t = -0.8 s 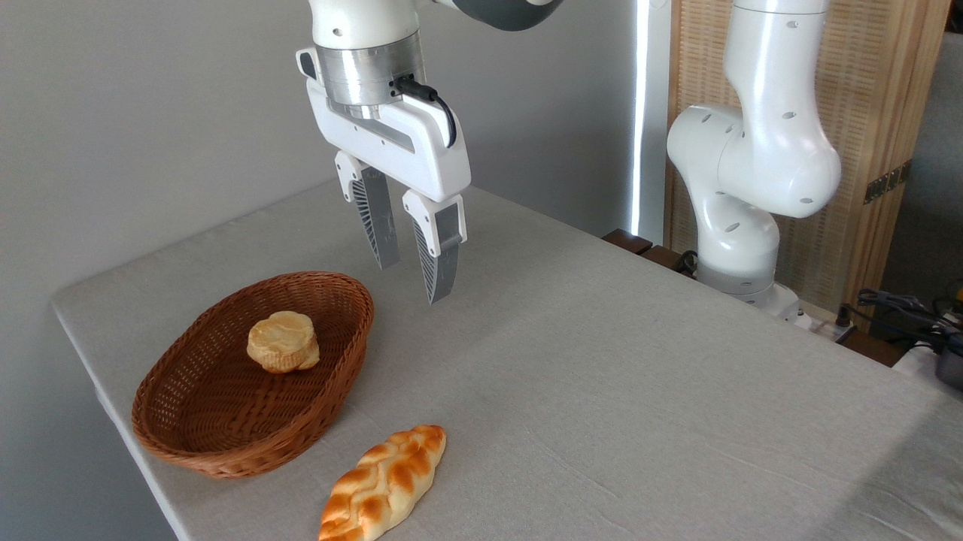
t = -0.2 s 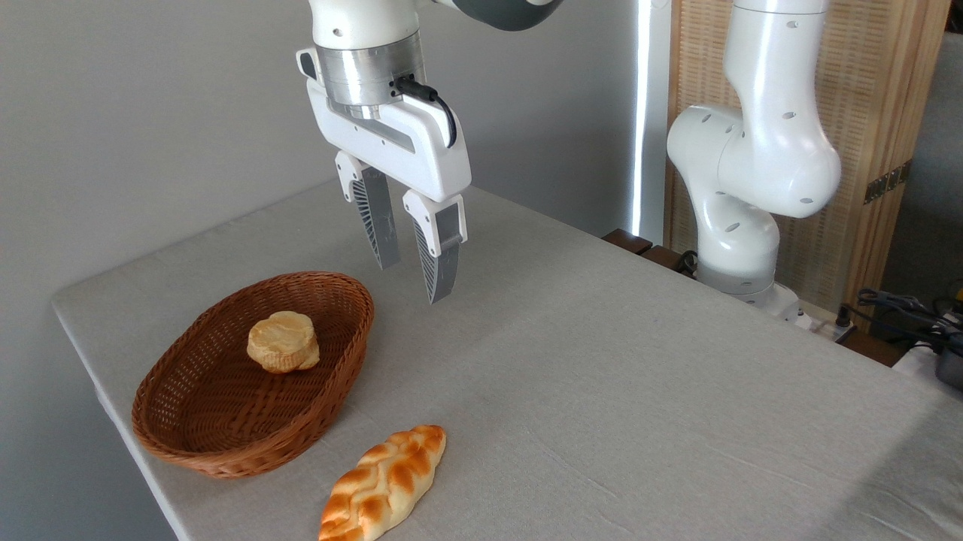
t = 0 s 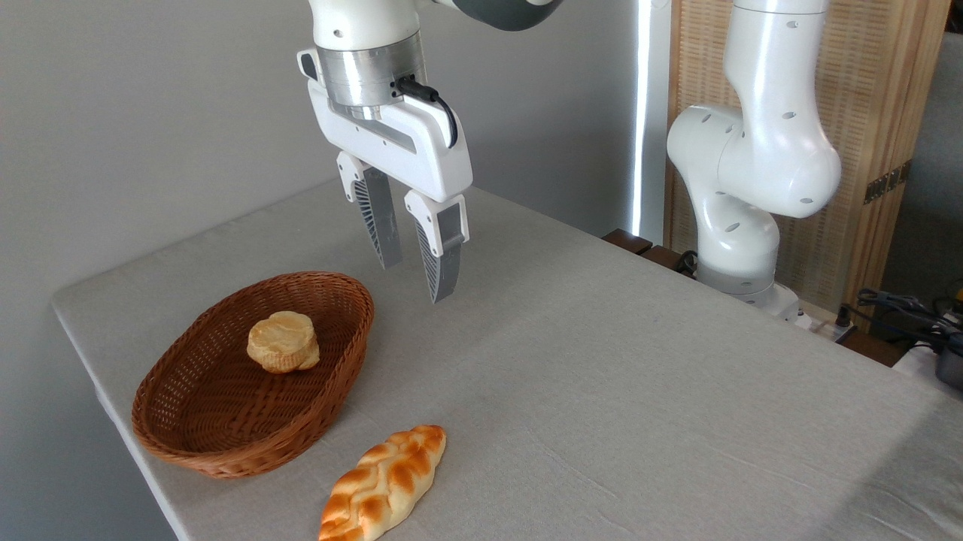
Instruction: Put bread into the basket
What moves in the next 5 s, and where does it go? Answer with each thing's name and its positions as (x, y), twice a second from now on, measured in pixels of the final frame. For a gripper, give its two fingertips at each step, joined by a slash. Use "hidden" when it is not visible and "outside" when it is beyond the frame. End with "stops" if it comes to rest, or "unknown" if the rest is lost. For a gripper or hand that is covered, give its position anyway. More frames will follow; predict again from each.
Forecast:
robot gripper: (391, 266)/(441, 301) (396, 266)/(445, 301) (387, 280)/(438, 314) (379, 377)/(444, 415) (369, 411)/(431, 448) (358, 445)/(419, 481) (343, 457)/(406, 495) (339, 461)/(401, 501) (348, 473)/(406, 509) stops

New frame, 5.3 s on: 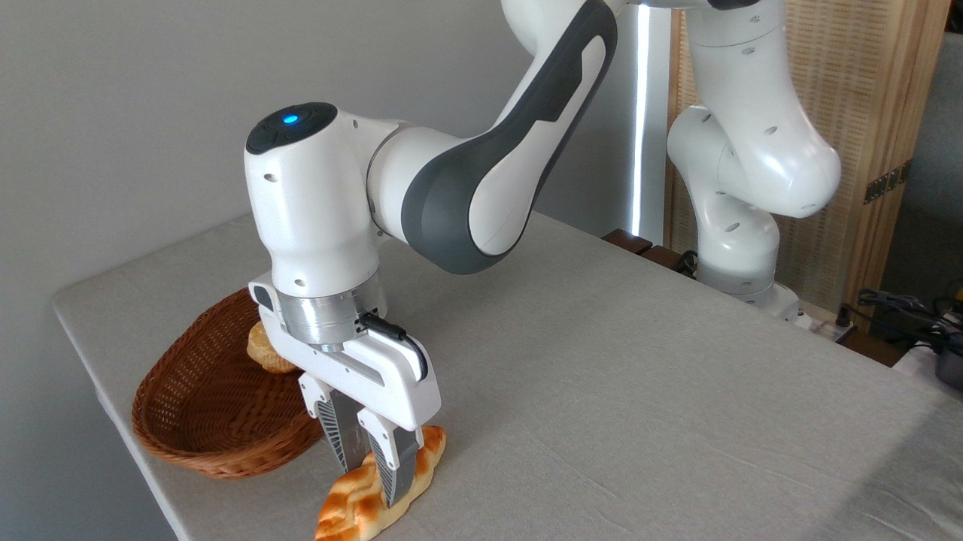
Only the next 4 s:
braided bread loaf: (379, 485) (358, 476) (271, 373) (263, 361) (257, 368) (256, 370) (272, 373) (297, 378) (303, 380)
robot gripper: (354, 475)/(396, 505) (339, 455)/(376, 482) (254, 350)/(290, 376) (244, 344)/(280, 364) (232, 352)/(277, 372) (222, 350)/(277, 373) (202, 335)/(269, 360) (228, 304)/(292, 330) (296, 283)/(350, 313)

